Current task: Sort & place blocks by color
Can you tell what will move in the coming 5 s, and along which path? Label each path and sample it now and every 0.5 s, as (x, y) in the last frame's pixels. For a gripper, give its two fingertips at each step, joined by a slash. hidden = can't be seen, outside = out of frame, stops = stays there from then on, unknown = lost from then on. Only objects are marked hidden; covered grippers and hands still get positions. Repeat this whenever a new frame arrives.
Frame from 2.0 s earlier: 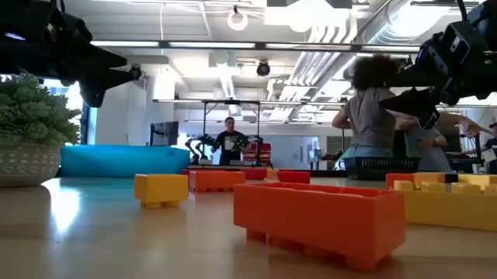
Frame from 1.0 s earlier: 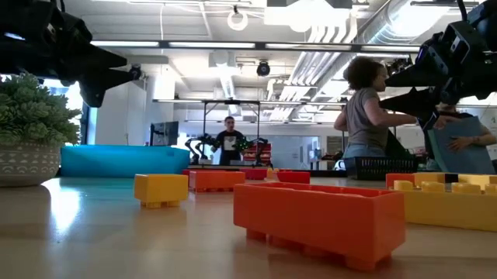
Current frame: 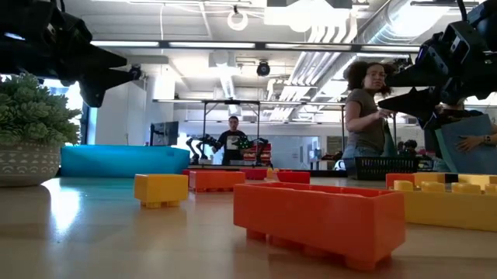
robot's right gripper: (384, 87)/(378, 106) (384, 87)/(378, 106) (384, 87)/(378, 106) (384, 87)/(378, 106) (383, 86)/(378, 105) (375, 78)/(375, 102) (377, 40)/(372, 67) (368, 22)/(371, 48) (382, 71)/(403, 88) (413, 114)/(445, 123) (471, 134)/outside

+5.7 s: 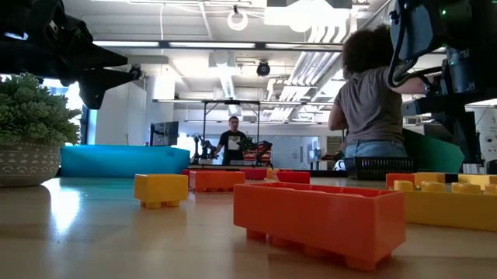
yellow toy brick: (480, 183) (480, 183) (480, 183) (482, 182) (453, 154) (416, 118) (387, 108) (372, 121) (370, 135) (378, 151) (378, 160)
robot's left gripper: (137, 78)/(132, 66) (137, 78)/(132, 66) (137, 78)/(132, 66) (137, 79)/(132, 65) (137, 79)/(133, 65) (137, 79)/(133, 65) (137, 79)/(133, 65) (139, 52)/(135, 34) (136, 11)/outside (181, 37)/(184, 26) (206, 75)/(211, 68)
robot's right gripper: (478, 164)/outside (476, 177)/outside (481, 198)/outside (492, 196)/outside (463, 166)/(485, 163) (405, 109)/(421, 107) (384, 114)/(396, 111) (364, 125)/(371, 123) (370, 143)/(377, 141) (380, 154)/(386, 152) (386, 170)/(391, 168)

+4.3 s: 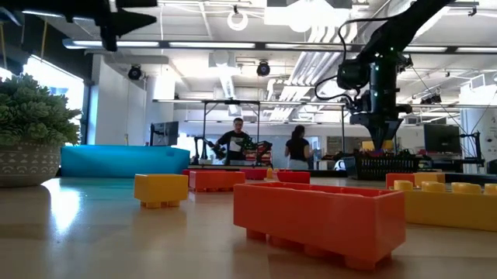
yellow toy brick: (377, 145) (378, 160) hidden hidden hidden hidden hidden hidden hidden hidden hidden
red toy brick: (198, 175) (198, 175) (198, 175) (198, 175) (198, 175) (198, 175) (198, 175) (198, 175) (198, 171) (201, 149) (203, 127)
robot's left gripper: (162, 21)/(164, 9) (198, 63)/(203, 55) (210, 88)/(214, 81) (210, 91)/(214, 83) (213, 84)/(215, 78) (214, 111)/(212, 109) (209, 150)/(207, 151) (206, 170)/(204, 173) (211, 175)/(209, 179) (209, 172)/(210, 173) (198, 124)/(200, 124)
robot's right gripper: (379, 151)/(384, 149) (382, 165)/(388, 163) (383, 171)/(390, 167) (383, 172)/(394, 166) (372, 149)/(386, 148) (362, 119)/(378, 122) (360, 114)/(376, 118) (360, 114)/(376, 118) (360, 114)/(376, 118) (356, 112)/(372, 117) (325, 87)/(335, 98)

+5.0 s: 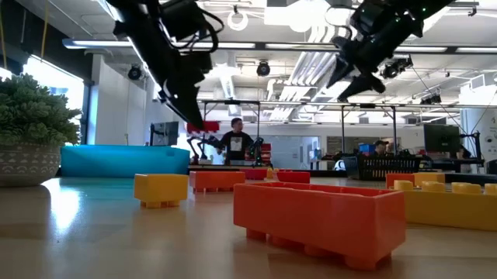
red toy brick: (203, 127) (160, 121) (144, 132) hidden hidden hidden hidden hidden hidden hidden hidden
robot's left gripper: (198, 124)/(200, 124) (152, 120)/(156, 121) (139, 131)/(144, 132) (139, 133)/(147, 135) (142, 131)/(149, 130) (145, 105)/(156, 95) (148, 95)/(159, 83) stops
robot's right gripper: (325, 87)/(335, 98) (300, 58)/(306, 73) (281, 45)/(289, 66) (250, 19)/(252, 45) (241, 41)/(243, 62) (237, 47)/(237, 64) (230, 58)/(224, 69) (215, 112)/(208, 117) (223, 163)/(215, 164) (226, 189)/(218, 186) (222, 190)/(222, 190)

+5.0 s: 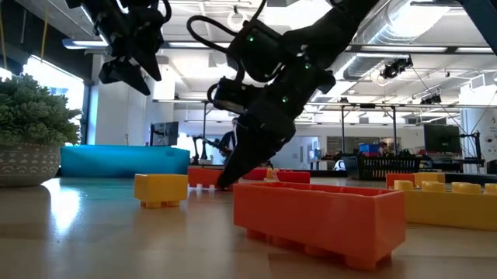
orange toy brick: (214, 179) (222, 144) (267, 119) (341, 101) (388, 90) hidden hidden hidden hidden hidden hidden
robot's left gripper: (151, 93)/(161, 82) (153, 93)/(160, 82) (154, 92)/(159, 83) (154, 92)/(159, 83) (154, 92)/(159, 82) (159, 85)/(168, 71) (175, 63)/(183, 42) (158, 50)/(166, 21) (105, 74)/(120, 45) (27, 74)/(49, 44) outside
robot's right gripper: (222, 190)/(222, 190) (220, 148)/(224, 148) (267, 119)/(274, 118) (349, 103)/(358, 100) (455, 83)/(464, 80) outside outside outside outside outside outside

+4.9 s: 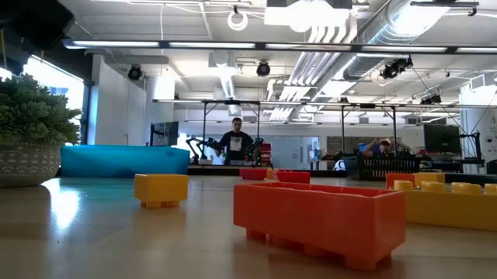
red toy brick: hidden hidden hidden hidden (142, 69) (166, 88) (152, 117) (143, 134) hidden hidden hidden
robot's left gripper: outside outside outside (22, 162)/(34, 155) (162, 84)/(170, 75) (175, 96)/(181, 92) (150, 122)/(155, 123) (142, 136)/(147, 138) (139, 138)/(147, 141) (147, 126)/(155, 127) (169, 96)/(177, 91)
robot's right gripper: outside outside/(433, 3) (422, 8)/(419, 13) (398, 23)/(400, 26) (371, 29)/(378, 34) (351, 15)/(361, 31) (353, 18)/(367, 40) (349, 51)/(363, 75) (390, 84)/(400, 114) (429, 183)/(432, 186) (445, 226)/(449, 219)

